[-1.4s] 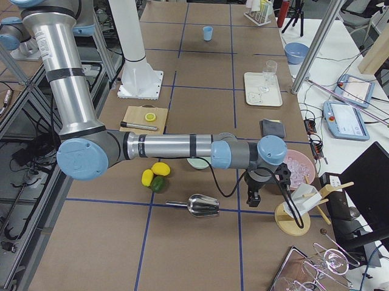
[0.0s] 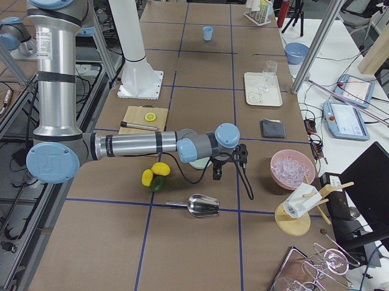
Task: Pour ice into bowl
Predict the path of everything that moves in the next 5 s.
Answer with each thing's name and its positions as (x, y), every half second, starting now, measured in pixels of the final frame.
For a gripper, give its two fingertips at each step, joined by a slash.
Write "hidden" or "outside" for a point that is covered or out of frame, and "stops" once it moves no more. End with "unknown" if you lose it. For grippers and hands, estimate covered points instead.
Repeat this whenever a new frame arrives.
pale green bowl: (199, 159) (200, 159) (201, 159) (204, 136) (208, 103) (210, 81) (208, 73) (206, 68) (205, 70) stops
robot's left gripper: outside outside outside outside outside outside (229, 1)/(222, 5) (230, 7)/(225, 12) (223, 10)/(220, 15) (213, 10)/(211, 14) (207, 19)/(205, 24)
robot's right gripper: (214, 155)/(214, 173) (205, 154)/(204, 170) (199, 165)/(199, 175) (200, 159)/(200, 159) (207, 118)/(207, 119) (204, 79)/(204, 79) (203, 70)/(203, 71) (201, 73)/(199, 75) (216, 56)/(210, 67) (219, 58)/(211, 70) (220, 58)/(212, 71)

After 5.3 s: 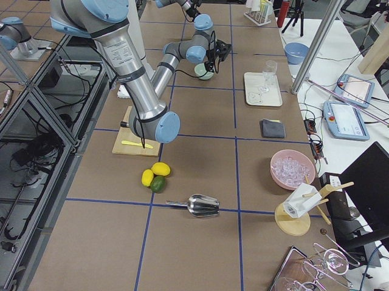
robot's left gripper: (204, 23)/(202, 28) (203, 25)/(201, 30) (204, 28)/(202, 34) (206, 30)/(205, 37) (209, 29)/(208, 35) (211, 30)/(211, 36) (212, 31)/(212, 35) (212, 30)/(210, 36) (213, 37)/(209, 45) (209, 46)/(205, 54) (209, 48)/(205, 57)
robot's right gripper: (221, 59)/(213, 72) (221, 62)/(213, 74) (218, 62)/(210, 75) (217, 61)/(209, 74) (217, 58)/(209, 71) (216, 58)/(209, 72) (216, 58)/(209, 71) (216, 56)/(208, 70) (218, 59)/(209, 73) (220, 65)/(211, 78) (222, 71)/(214, 85)

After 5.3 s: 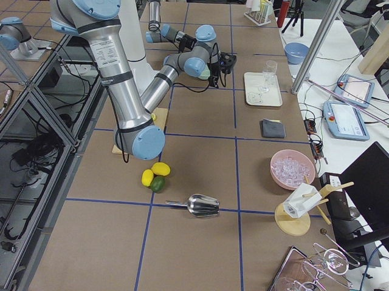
robot's left gripper: (210, 47)/(206, 55) (209, 51)/(207, 57) (210, 51)/(208, 54) (210, 49)/(208, 54) (211, 47)/(208, 54) (211, 47)/(208, 56) (211, 47)/(207, 55) (215, 39)/(212, 46) (216, 31)/(215, 37) (216, 29)/(217, 33) (216, 26)/(217, 31)

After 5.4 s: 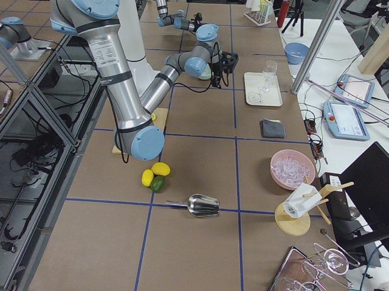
robot's left gripper: (214, 28)/(216, 33) (214, 29)/(215, 34) (213, 30)/(214, 35) (209, 30)/(210, 36) (205, 30)/(204, 37) (198, 28)/(194, 34) (197, 19)/(191, 24) (203, 15)/(197, 20) (216, 9)/(211, 13) (224, 6)/(219, 11) (224, 6)/(220, 11)
robot's right gripper: (226, 74)/(220, 88) (226, 73)/(220, 87) (226, 72)/(219, 86) (226, 71)/(219, 85) (225, 71)/(219, 85) (225, 70)/(218, 84) (218, 66)/(211, 79) (208, 60)/(202, 73) (206, 66)/(200, 77) (204, 72)/(199, 83) (202, 76)/(199, 82)

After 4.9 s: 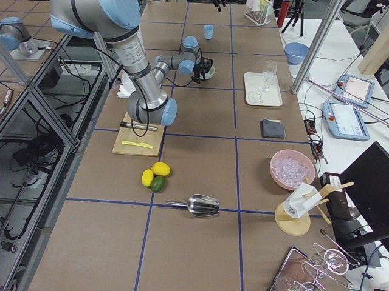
pale green bowl: (205, 71) (208, 77) (211, 83) (212, 94) (206, 133) (204, 142) (202, 150) hidden hidden hidden hidden
robot's left gripper: (224, 6)/(220, 11) (224, 6)/(219, 10) (226, 5)/(222, 10) (232, 6)/(229, 12) (229, 2)/(226, 7) outside/(224, 4) outside/(224, 3) outside/(224, 3) outside/(222, 2) outside outside
robot's right gripper: (203, 74)/(198, 84) (201, 77)/(200, 78) (208, 75)/(207, 76) (213, 104)/(213, 104) (206, 141)/(206, 142) (202, 157)/(202, 158) (201, 161)/(201, 161) (206, 153)/(205, 165) (215, 154)/(213, 172) (217, 168)/(219, 188) (214, 172)/(217, 193)

